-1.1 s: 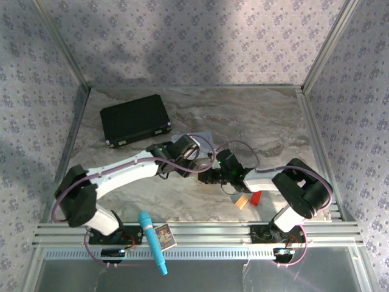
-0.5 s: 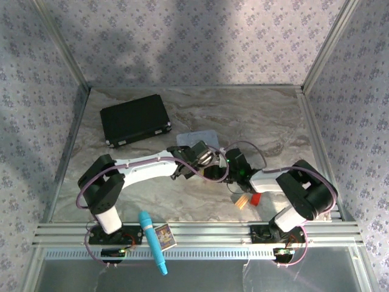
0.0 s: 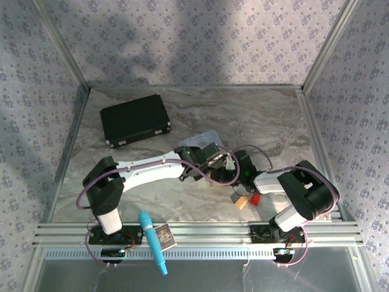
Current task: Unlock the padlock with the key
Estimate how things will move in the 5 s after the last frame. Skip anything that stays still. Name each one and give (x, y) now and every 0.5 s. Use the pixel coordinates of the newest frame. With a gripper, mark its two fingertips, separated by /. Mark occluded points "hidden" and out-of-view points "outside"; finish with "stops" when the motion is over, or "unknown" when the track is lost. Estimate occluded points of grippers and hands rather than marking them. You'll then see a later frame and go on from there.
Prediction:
blue and pink tin box: (201, 150) (201, 149) (201, 147) (201, 146) (201, 146) (201, 145) (199, 146) (195, 146) (192, 146) stops
small brass padlock: (211, 174) hidden hidden hidden hidden (228, 166) (226, 165) (222, 162) (222, 163) (224, 166) (225, 168)
small silver key: (211, 184) hidden hidden hidden hidden hidden hidden hidden (219, 170) stops
robot's left gripper: (193, 157)/(201, 169) (196, 156)/(200, 164) (197, 157)/(199, 163) (199, 156)/(201, 161) (200, 156)/(203, 161) (199, 156)/(202, 161) (198, 156)/(201, 161) (189, 154)/(196, 163) (184, 153)/(195, 166) (180, 151)/(193, 166) (178, 150)/(193, 163)
robot's right gripper: (209, 176)/(211, 177) (209, 175)/(210, 176) (207, 172)/(209, 173) (210, 167)/(211, 168) (214, 159)/(215, 160) (219, 156)/(220, 157) (222, 161)/(223, 162) (216, 158)/(217, 159) (220, 162)/(220, 164) (221, 164)/(223, 166) (223, 165)/(230, 168)

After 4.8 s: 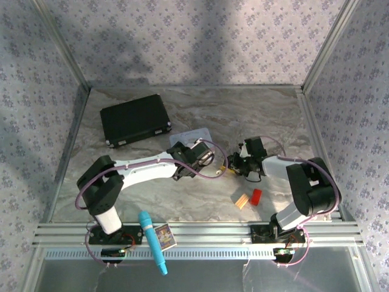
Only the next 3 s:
small silver key: (219, 173) (220, 172) (222, 174) (228, 176) stops
robot's left gripper: (179, 150)/(193, 164) (170, 152)/(187, 164) (157, 155)/(176, 163) (156, 154)/(176, 162) (131, 145)/(154, 143) (97, 143)/(119, 137) (105, 142)/(125, 138)
robot's right gripper: (224, 166)/(228, 168) (222, 166)/(233, 169) (223, 168)/(234, 170) (230, 171)/(241, 173) (235, 152)/(257, 153) (264, 143)/(286, 145) (262, 142)/(283, 144)

